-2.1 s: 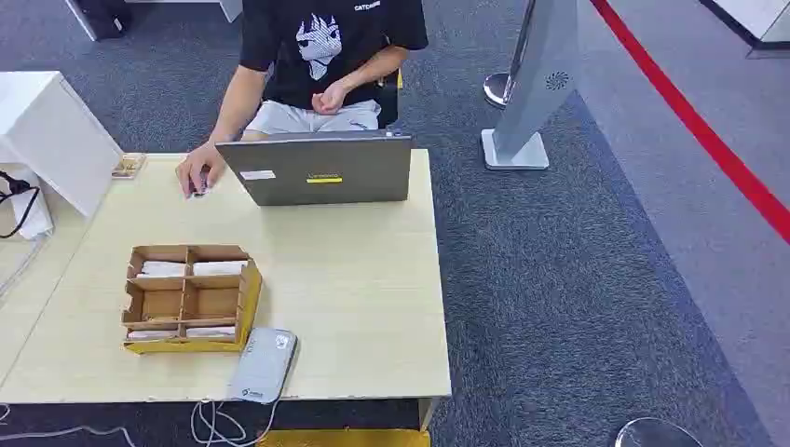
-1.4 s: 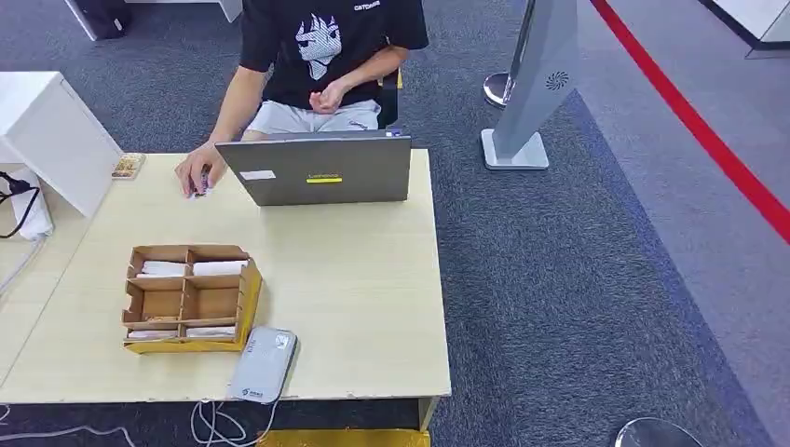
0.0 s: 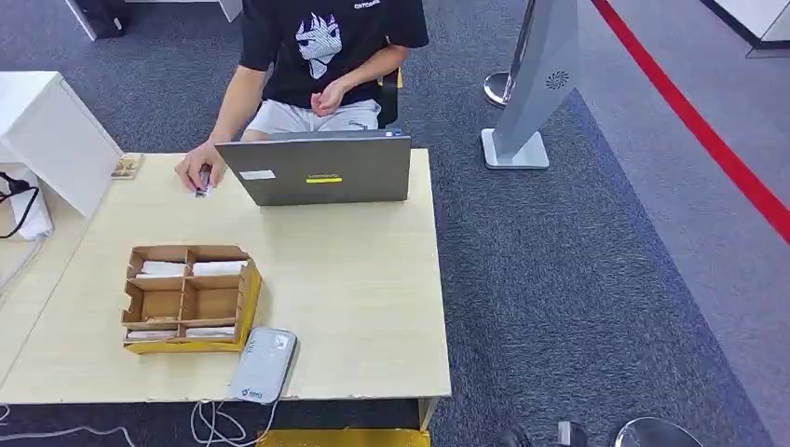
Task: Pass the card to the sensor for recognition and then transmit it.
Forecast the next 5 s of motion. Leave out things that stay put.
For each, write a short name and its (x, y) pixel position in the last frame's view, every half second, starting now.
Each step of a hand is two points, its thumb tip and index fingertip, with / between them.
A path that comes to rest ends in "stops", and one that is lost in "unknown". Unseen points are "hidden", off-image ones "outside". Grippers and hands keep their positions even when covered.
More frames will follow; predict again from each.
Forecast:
photo ID card: (202, 183) (208, 179) (214, 176) (225, 161) (208, 145) (93, 178) (61, 211) (56, 201) (88, 215) (144, 251) (198, 295)
left robot hand: outside outside outside (106, 358)/(19, 342) (47, 256)/(0, 250) (49, 235)/(5, 191) (66, 223)/(22, 157) (58, 203)/(55, 192) (94, 215)/(87, 204) (148, 250)/(141, 240) (200, 294)/(193, 283)
right robot hand: (506, 443)/(515, 430) (512, 439)/(522, 427) (518, 436)/(529, 424) (510, 423)/(522, 413) (476, 397)/(488, 384) (469, 394)/(480, 380) (468, 393)/(479, 379) (468, 394)/(479, 379) (474, 398)/(487, 384) (485, 405)/(497, 391) (494, 412)/(507, 399)
human hand on the left: (212, 185)/(200, 189) (215, 179)/(204, 184) (218, 173)/(209, 178) (227, 157)/(220, 161) (209, 141)/(202, 146) (96, 167)/(89, 174) (67, 195)/(58, 203) (95, 196)/(87, 202) (157, 202)/(150, 205) stops
human hand on the right: (321, 102)/(314, 98) (322, 103)/(314, 98) (323, 103)/(315, 98) (326, 104)/(319, 99) (328, 106)/(321, 101) (336, 112)/(329, 109) (341, 122)/(335, 120) (339, 118)/(332, 117) (339, 114)/(331, 111) stops

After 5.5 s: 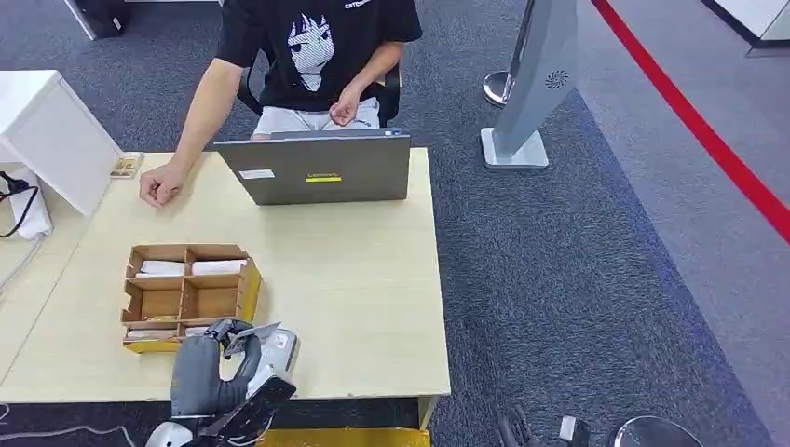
photo ID card: (252, 338) (262, 342) (254, 354) (247, 361) (231, 298) (208, 267) (186, 236) (163, 205) (171, 194) (179, 183) (188, 172)
left robot hand: (252, 338)/(246, 326) (262, 343)/(258, 331) (252, 354)/(248, 343) (244, 362)/(238, 349) (231, 300)/(227, 289) (208, 284)/(191, 258) (186, 267)/(156, 227) (163, 251)/(120, 196) (181, 298)/(153, 237) (200, 345)/(187, 277) (219, 393)/(221, 317)
right robot hand: (504, 420)/(517, 406) (504, 419)/(517, 406) (505, 420)/(518, 407) (507, 420)/(520, 407) (496, 407)/(510, 395) (489, 403)/(502, 390) (482, 398)/(495, 384) (475, 393)/(488, 379) (484, 397)/(496, 384) (493, 402)/(505, 389) (501, 406)/(513, 394)
human hand on the left: (160, 201)/(156, 205) (160, 201)/(156, 205) (160, 201)/(156, 205) (162, 202)/(158, 206) (160, 202)/(157, 206) (164, 198)/(158, 202) (168, 194)/(159, 197) (172, 190)/(160, 193) (177, 181)/(167, 184) (181, 171)/(174, 175) (186, 162)/(180, 165)
human hand on the right: (338, 114)/(331, 110) (337, 114)/(330, 110) (337, 114)/(330, 110) (338, 114)/(331, 110) (337, 114)/(330, 110) (343, 116)/(335, 113) (348, 119)/(341, 116) (354, 122)/(347, 119) (352, 121)/(345, 118) stops

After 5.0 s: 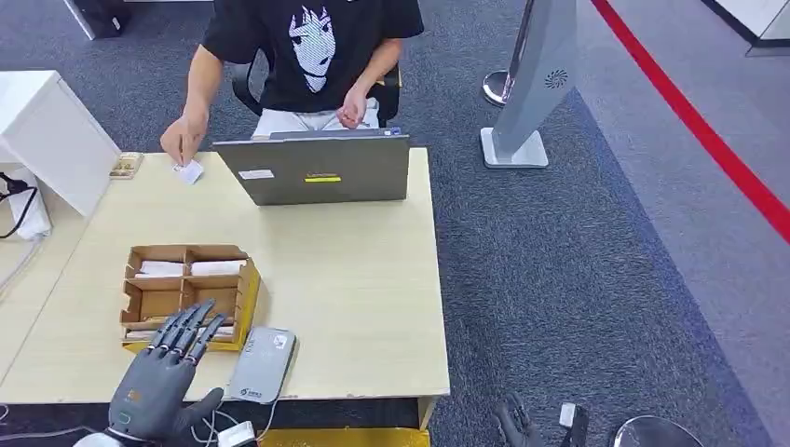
photo ID card: (188, 172) (178, 169) (169, 169) stops
white card: (152, 333) (152, 333) (152, 333) (152, 333) (152, 333) (152, 333) (152, 333) (151, 338) (149, 343) (149, 343) (134, 324)
left robot hand: (219, 393)/(221, 317) (173, 370)/(156, 296) (138, 378)/(110, 305) (140, 370)/(119, 295) (143, 364)/(129, 289) (148, 364)/(139, 293) (152, 364)/(148, 298) (151, 352)/(151, 324) (148, 346)/(152, 336) (148, 346)/(152, 336) (136, 326)/(139, 316)
human hand on the left: (186, 162)/(180, 165) (176, 157)/(168, 162) (175, 165)/(167, 169) (174, 165)/(165, 168) (173, 164)/(164, 168) (173, 164)/(164, 168) (173, 164)/(164, 168) (173, 164)/(164, 168) (154, 152)/(146, 157) (134, 142)/(120, 148) (148, 168)/(116, 171)

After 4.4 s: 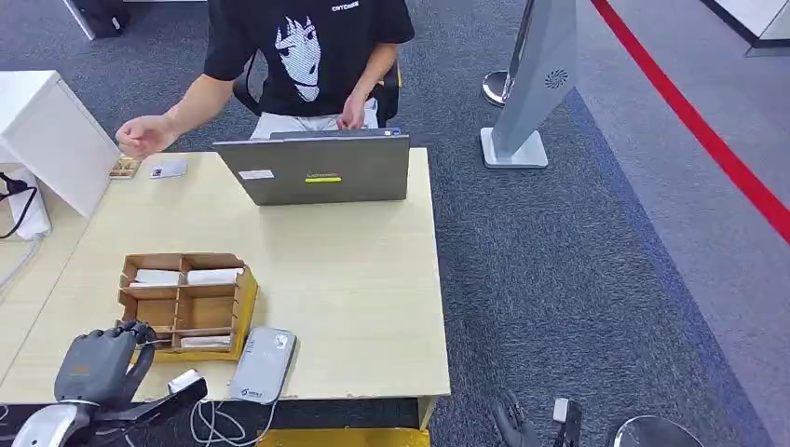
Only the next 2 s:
white card: (149, 343) (149, 343) (74, 248) (69, 240) (65, 240)
left robot hand: (148, 346)/(152, 336) (148, 346)/(152, 336) (89, 247)/(90, 238) (81, 240)/(81, 231) (78, 240)/(79, 230)
human hand on the left: (130, 135)/(121, 142) (149, 170)/(116, 172) (144, 158)/(116, 170) (85, 186)/(59, 217) (84, 186)/(69, 221)

